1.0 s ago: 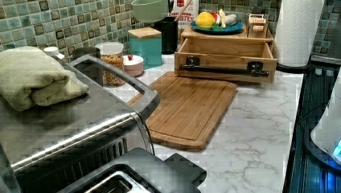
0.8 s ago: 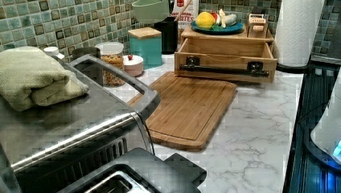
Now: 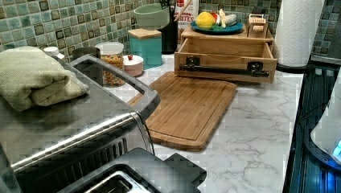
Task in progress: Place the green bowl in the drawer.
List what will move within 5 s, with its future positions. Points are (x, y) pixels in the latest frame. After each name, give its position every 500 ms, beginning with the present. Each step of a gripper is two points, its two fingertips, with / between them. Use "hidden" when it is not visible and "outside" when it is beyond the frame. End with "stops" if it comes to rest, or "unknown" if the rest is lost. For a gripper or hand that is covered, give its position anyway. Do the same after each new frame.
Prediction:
green bowl: (152, 17) (180, 26) (204, 29) (205, 31) (207, 34) (211, 39) (216, 50) (220, 59) stops
black robot gripper: (168, 15)/(172, 17) (194, 24)/(197, 25) (216, 29)/(220, 30) (218, 32)/(221, 34) (219, 37)/(222, 38) (222, 43)/(225, 44) (227, 53)/(230, 54) (230, 60)/(235, 61) (224, 59)/(241, 60) (221, 58)/(245, 60) (221, 58)/(245, 60)

